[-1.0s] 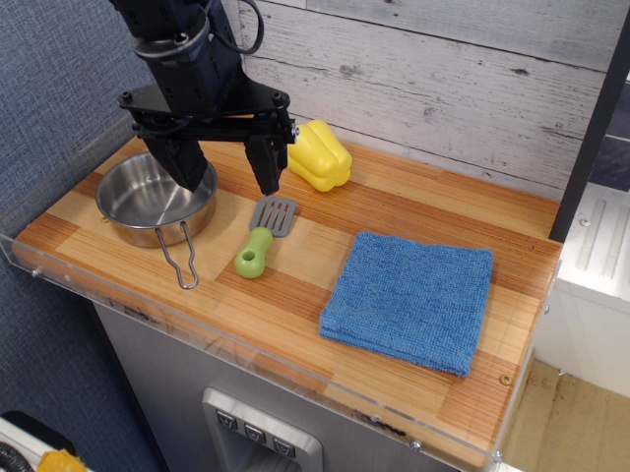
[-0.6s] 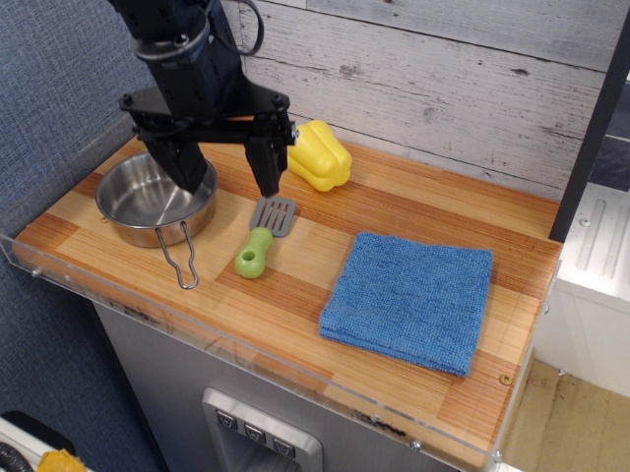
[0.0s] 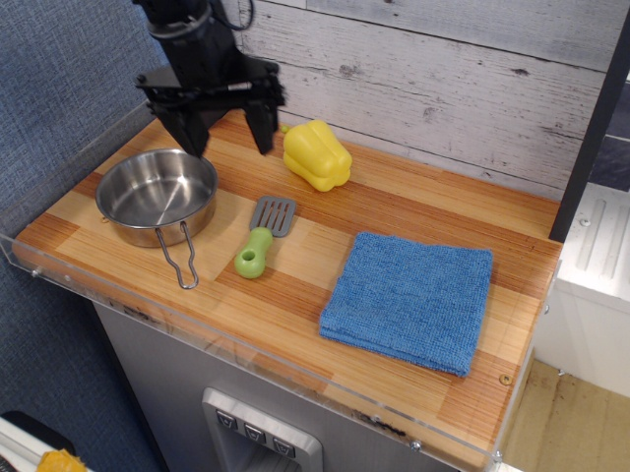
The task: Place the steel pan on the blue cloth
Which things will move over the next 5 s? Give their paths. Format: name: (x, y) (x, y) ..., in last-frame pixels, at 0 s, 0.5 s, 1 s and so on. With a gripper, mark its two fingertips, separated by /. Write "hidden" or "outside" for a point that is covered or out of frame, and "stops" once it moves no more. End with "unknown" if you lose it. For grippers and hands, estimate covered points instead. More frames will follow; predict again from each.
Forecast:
steel pan: (157, 199) (157, 199) (157, 199) (157, 199) (156, 199) (146, 195) (124, 167) (201, 148) (293, 154) (346, 191) (395, 255)
black robot gripper: (196, 157)/(266, 153) (176, 177)/(243, 173) (156, 197)/(219, 193) (178, 204)/(223, 204) (200, 211)/(227, 215) (199, 205)/(214, 208) (177, 161)/(192, 163) (253, 146)/(269, 148) (346, 160)/(363, 163) (400, 207)/(418, 211) (448, 277)/(469, 283)

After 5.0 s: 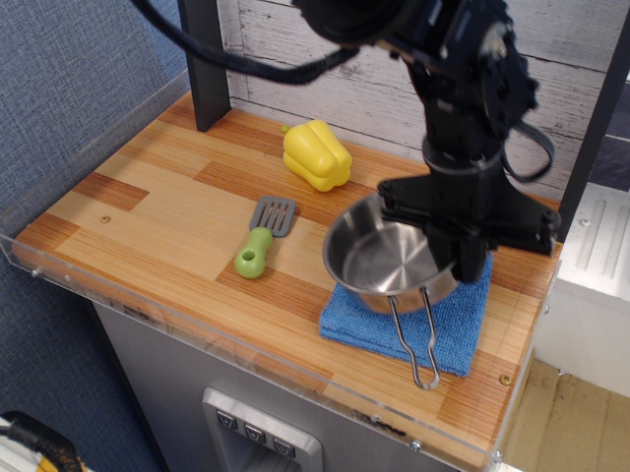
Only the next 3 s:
steel pan: (395, 255) (396, 268) (397, 281) (387, 278) (362, 278) stops
blue cloth: (408, 301) (405, 298) (402, 296) (389, 294) (368, 291) stops
black robot gripper: (448, 277)/(469, 283) (447, 295)/(472, 301) (446, 313)/(476, 319) (409, 279)/(464, 282) (345, 218)/(429, 218) (262, 170)/(341, 169) (198, 133)/(271, 131)

